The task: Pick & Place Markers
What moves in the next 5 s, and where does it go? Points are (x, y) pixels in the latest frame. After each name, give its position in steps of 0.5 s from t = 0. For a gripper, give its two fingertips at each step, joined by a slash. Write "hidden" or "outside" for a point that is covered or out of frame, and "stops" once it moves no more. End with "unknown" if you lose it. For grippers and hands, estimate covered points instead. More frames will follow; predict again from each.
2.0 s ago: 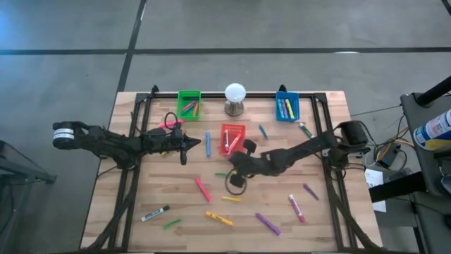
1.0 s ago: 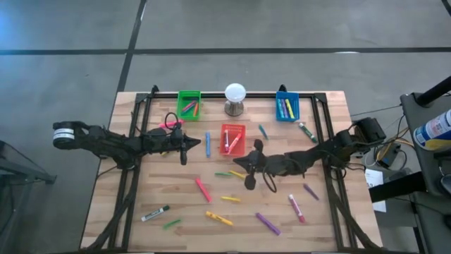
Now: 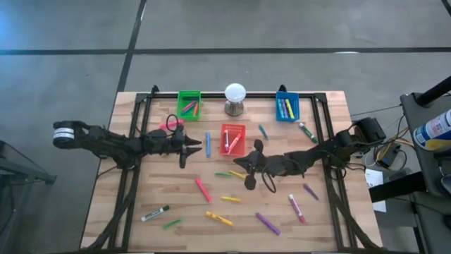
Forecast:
pink marker: (203, 190) (203, 190) (203, 190) (203, 190) (203, 190) (203, 190) (203, 190) (204, 189) (203, 186) (205, 181) (210, 171)
robot's left gripper: (202, 144)/(202, 149) (200, 166)/(200, 172) (195, 180)/(194, 185) (185, 187)/(185, 193) (186, 187)/(185, 192) (196, 183)/(195, 189) (202, 183)/(200, 188) (202, 183)/(200, 189) (195, 182)/(194, 186) (195, 180)/(194, 182) (207, 169)/(207, 171)

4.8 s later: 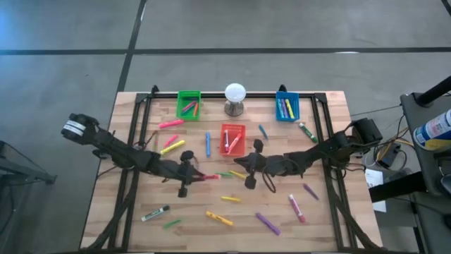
pink marker: (209, 177) (210, 162) (211, 160) (213, 159) hidden (286, 110) stops
robot's left gripper: (205, 177)/(205, 179) (208, 162)/(208, 165) (209, 162)/(209, 165) (209, 163)/(209, 165) (208, 158)/(208, 164) (208, 158)/(208, 165) (209, 158)/(209, 164) (208, 149)/(209, 155) (201, 150)/(202, 151) (182, 133)/(182, 133) (175, 132)/(177, 134)
robot's right gripper: (233, 160)/(233, 160) (227, 156)/(227, 154) (214, 166)/(215, 157) (206, 162)/(206, 159) (232, 137)/(233, 135) (274, 99)/(276, 98) (279, 106)/(282, 104) (283, 107)/(288, 104) (274, 123)/(274, 123) (268, 130)/(268, 130) (266, 130)/(266, 130)

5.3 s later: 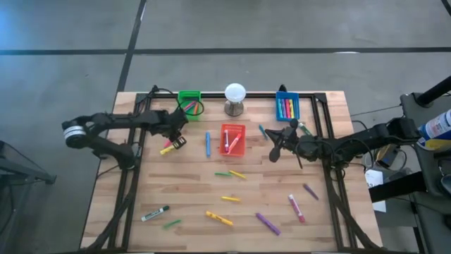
pink crayon: (171, 140) (171, 140) hidden hidden hidden (194, 109) stops
robot's left gripper: (173, 130)/(176, 134) (174, 134)/(176, 137) (182, 119)/(182, 120) (195, 97)/(195, 98) (191, 101)/(193, 103) (193, 104)/(193, 105) (195, 126)/(195, 126) (194, 126)/(194, 126) (194, 127)/(194, 127) (194, 126)/(194, 127) (197, 136)/(197, 141)
robot's right gripper: (265, 131)/(265, 131) (265, 131)/(265, 131) (265, 131)/(265, 131) (265, 131)/(265, 131) (265, 131)/(265, 131) (265, 131)/(265, 131) (260, 138)/(261, 138) (252, 167)/(254, 162) (240, 179)/(243, 173) (242, 178)/(242, 177) (241, 169)/(241, 169)

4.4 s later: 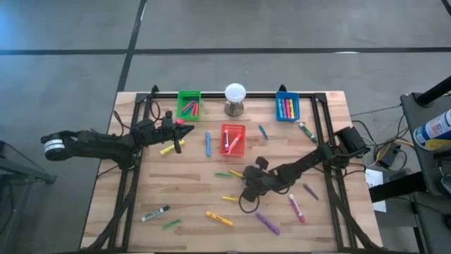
yellow crayon: (237, 174) (237, 174) (237, 174) (237, 174) (236, 175) (228, 161) (220, 157) (212, 153) (204, 150) (204, 150) (205, 138)
robot's left gripper: (194, 127)/(194, 127) (196, 135)/(196, 139) (198, 144)/(198, 149) (198, 143)/(198, 148) (198, 143)/(198, 148) (199, 144)/(198, 149) (200, 144)/(199, 149) (200, 144)/(199, 149) (200, 145)/(200, 149) (200, 147)/(200, 148) (200, 137)/(200, 138)
robot's right gripper: (242, 178)/(243, 176) (242, 172)/(242, 172) (233, 163)/(234, 163) (241, 178)/(243, 173) (239, 177)/(240, 176) (231, 162)/(231, 160) (214, 150)/(215, 148) (210, 151)/(211, 150) (209, 152)/(209, 150) (209, 152)/(209, 150) (213, 152)/(215, 146)

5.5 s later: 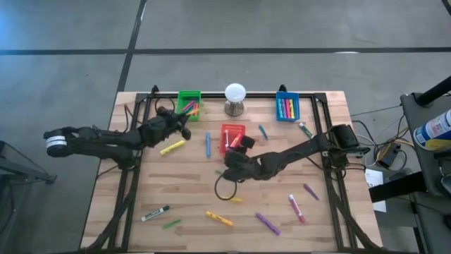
robot's left gripper: (188, 113)/(189, 114) (185, 104)/(187, 105) (186, 105)/(187, 106) (197, 132)/(197, 132) (197, 142)/(197, 142) (197, 142)/(197, 142) (197, 142)/(197, 142) (197, 143)/(197, 143) (199, 148)/(199, 148) (201, 161)/(201, 167) (203, 164)/(203, 170)
robot's right gripper: (226, 152)/(228, 147) (227, 153)/(229, 149) (228, 154)/(229, 150) (222, 164)/(223, 161) (226, 175)/(226, 175) (230, 186)/(231, 180) (229, 179)/(232, 173) (229, 177)/(230, 173) (229, 173)/(229, 173) (227, 172)/(227, 171) (227, 172)/(228, 166)

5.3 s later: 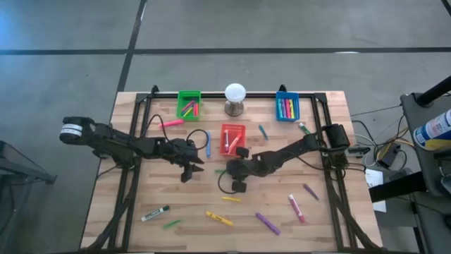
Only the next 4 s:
green crayon: (223, 171) (216, 169) (210, 169) (210, 167) (206, 153) (194, 123) hidden (187, 111) (187, 111)
robot's left gripper: (204, 164)/(204, 170) (205, 166)/(205, 171) (205, 169)/(205, 175) (207, 169)/(207, 170) (204, 156)/(204, 157) (192, 119)/(192, 120) (186, 110)/(187, 110) (185, 104)/(188, 106) (190, 122)/(190, 122)
robot's right gripper: (229, 173)/(229, 169) (222, 170)/(222, 169) (216, 170)/(216, 168) (216, 171)/(216, 168) (226, 171)/(227, 164) (238, 174)/(238, 171) (239, 173)/(239, 172) (238, 174)/(238, 173) (234, 174)/(234, 173)

